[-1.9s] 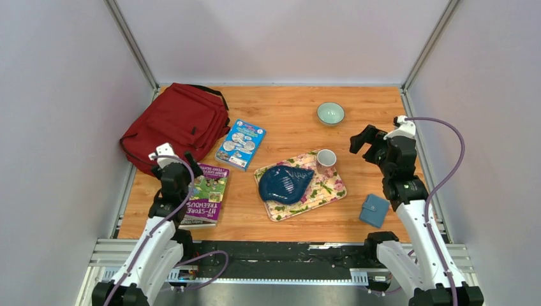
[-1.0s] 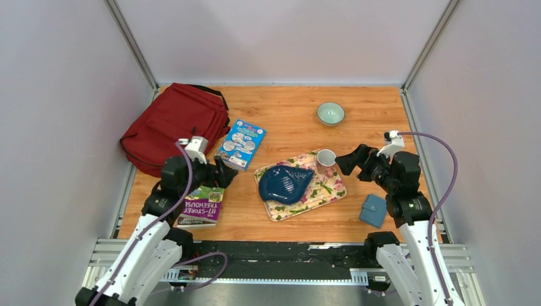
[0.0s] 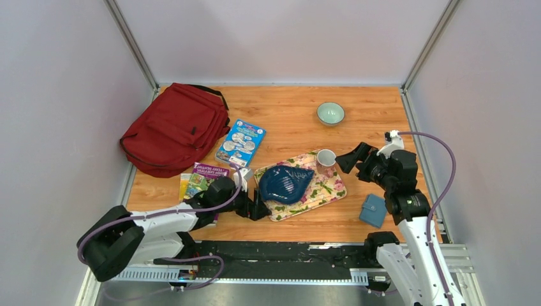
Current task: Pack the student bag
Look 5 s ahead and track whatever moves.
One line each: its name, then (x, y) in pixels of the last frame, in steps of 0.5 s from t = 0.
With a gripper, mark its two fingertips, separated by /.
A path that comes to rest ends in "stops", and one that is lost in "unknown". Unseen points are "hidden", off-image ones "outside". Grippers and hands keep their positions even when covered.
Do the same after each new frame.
floral tray: (300, 185) (313, 178) (337, 163) (360, 149) (370, 143) (370, 143) (370, 143) (370, 143) (371, 143) (376, 141) (380, 140)
dark blue leaf-shaped dish: (285, 184) (296, 178) (322, 161) (345, 147) (356, 140) (356, 139) (356, 139) (356, 139) (356, 139) (361, 138) (365, 136)
pink mug: (326, 161) (336, 156) (360, 142) (383, 129) (395, 123) (395, 123) (395, 123) (395, 123) (395, 123) (400, 123) (405, 123)
robot's left gripper: (257, 206)/(271, 212) (278, 198)/(291, 203) (305, 175)/(318, 179) (329, 161)/(341, 163) (333, 162)/(343, 164) (300, 174)/(312, 181) (270, 181)/(284, 190) (259, 184)/(274, 194) (259, 185)/(274, 195) stops
robot's right gripper: (337, 158)/(356, 164) (340, 160)/(359, 167) (346, 165)/(367, 174) (357, 162)/(379, 174) (356, 163)/(377, 176) (335, 167)/(352, 178) (310, 157)/(329, 163) (307, 148)/(328, 151) (311, 145)/(332, 146) (315, 137)/(336, 140) (321, 134)/(342, 140)

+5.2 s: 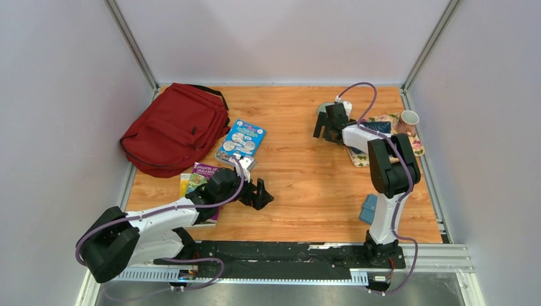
floral tray: (382, 139) (382, 139) (382, 139) (382, 139) (383, 129) (384, 119) (385, 117) (384, 116) (382, 113) (376, 107) (376, 107)
dark blue leaf-shaped dish: (368, 136) (368, 136) (368, 136) (368, 136) (369, 125) (371, 114) (371, 112) (371, 112) (369, 109) (364, 104) (364, 104)
pink mug: (407, 123) (407, 123) (407, 123) (407, 123) (410, 115) (412, 108) (413, 107) (413, 107) (410, 103) (403, 96) (403, 96)
robot's left gripper: (258, 189)/(273, 198) (258, 189)/(273, 198) (258, 188)/(273, 197) (257, 186)/(272, 195) (257, 187)/(272, 196) (258, 186)/(273, 195) (258, 187)/(274, 196) (258, 186)/(273, 195) (258, 185)/(274, 194) (258, 184)/(274, 194) (218, 144)/(241, 147)
robot's right gripper: (320, 134)/(341, 139) (336, 140)/(357, 150) (370, 153)/(382, 173) (367, 146)/(374, 167) (365, 127)/(371, 147) (360, 121)/(370, 139) (391, 134)/(401, 153) (401, 132)/(410, 152) (397, 116)/(405, 133) (388, 112)/(398, 127) (383, 127)/(394, 143)

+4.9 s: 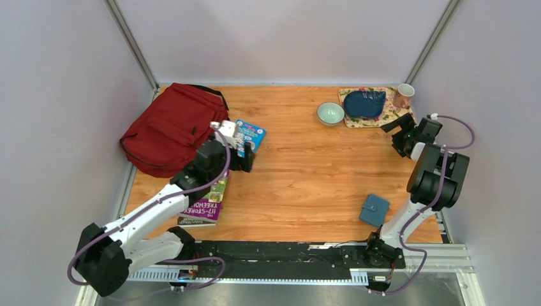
red backpack: (175, 129) (175, 129) (175, 129) (178, 121) (180, 107) (191, 93) (245, 76) (304, 106) (317, 181) (307, 183) (302, 183)
robot's left gripper: (232, 148)/(253, 154) (156, 176)/(173, 160) (161, 182)/(173, 165) (169, 159)/(169, 159) (156, 99)/(156, 99) (180, 55)/(180, 55) (231, 24)/(231, 24) (324, 81)/(324, 81) (274, 177)/(274, 177) (257, 187)/(257, 187) (253, 187)/(253, 187)
robot's right gripper: (384, 126)/(394, 143) (373, 132)/(383, 148) (364, 129)/(376, 142) (362, 130)/(372, 142) (344, 130)/(355, 139) (326, 133)/(337, 140) (344, 125)/(360, 135) (382, 133)/(401, 150) (371, 129)/(390, 142) (334, 156)/(352, 169) (322, 207)/(342, 218)

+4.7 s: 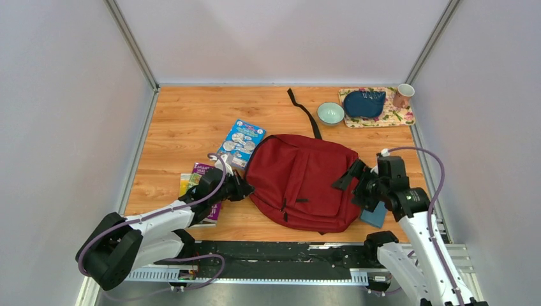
red backpack: (303, 183) (302, 183) (300, 181) (291, 168) (288, 163) (286, 160) (286, 163) stops
light blue book: (241, 145) (241, 145) (240, 144) (228, 140) (222, 138) (219, 137) stops
robot's left gripper: (253, 187)/(253, 187) (252, 186)/(252, 186) (252, 185)/(252, 185) (253, 187)/(253, 187) (246, 191)/(246, 191) (239, 182)/(239, 182) (242, 187)/(242, 187) (247, 196)/(247, 196) (253, 199)/(253, 199) (244, 202)/(256, 199) (230, 204)/(245, 202)
robot's right gripper: (332, 185)/(350, 199) (315, 215)/(333, 228) (312, 219)/(330, 233) (309, 187)/(328, 200) (306, 183)/(325, 195) (303, 183)/(322, 195) (304, 181)/(323, 193) (309, 192)/(326, 207) (302, 192)/(316, 208) (309, 193)/(314, 199) (309, 192)/(315, 199)

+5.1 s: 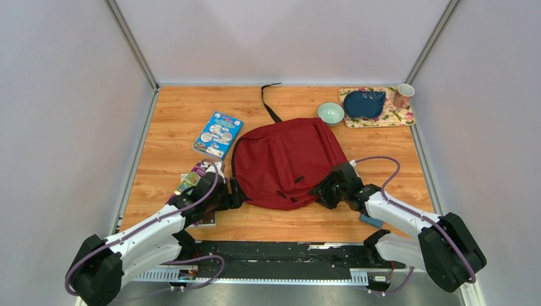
purple treehouse book: (196, 189) (184, 190) stops
yellow and black book: (197, 200) (189, 199) stops
robot's left gripper: (225, 201)/(242, 199) (212, 196)/(231, 195) (216, 179)/(235, 177) (255, 191)/(271, 190) (273, 194)/(284, 191) (278, 200)/(288, 197) (278, 198)/(288, 195) (280, 196)/(287, 194) (282, 196)/(290, 193) (287, 196)/(287, 196) (284, 197)/(284, 197)

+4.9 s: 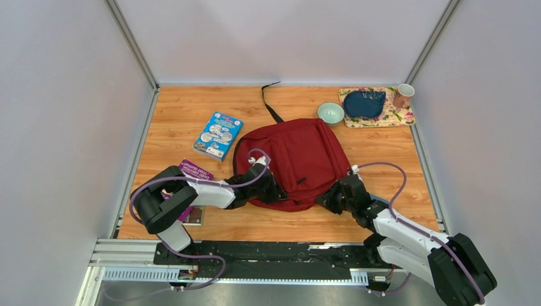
red backpack: (292, 165) (290, 164) (286, 164) (273, 166) (270, 167) (271, 165) (271, 163) (272, 161) (273, 160) (277, 162) (279, 164)
robot's left gripper: (287, 197)/(287, 197) (267, 199)/(267, 199) (266, 216)/(266, 216) (285, 214)/(285, 214) (287, 211)/(287, 211) (288, 208)/(288, 208) (286, 209)/(286, 209) (269, 207)/(269, 207) (263, 206)/(263, 206) (285, 203)/(285, 203) (291, 204)/(291, 204)
robot's right gripper: (316, 200)/(316, 200) (322, 195)/(322, 195) (320, 188)/(320, 188) (308, 164)/(323, 167) (306, 192)/(320, 200) (292, 194)/(305, 204) (297, 198)/(297, 198) (308, 183)/(308, 183) (307, 172)/(317, 181) (300, 194)/(309, 208) (298, 191)/(305, 205)

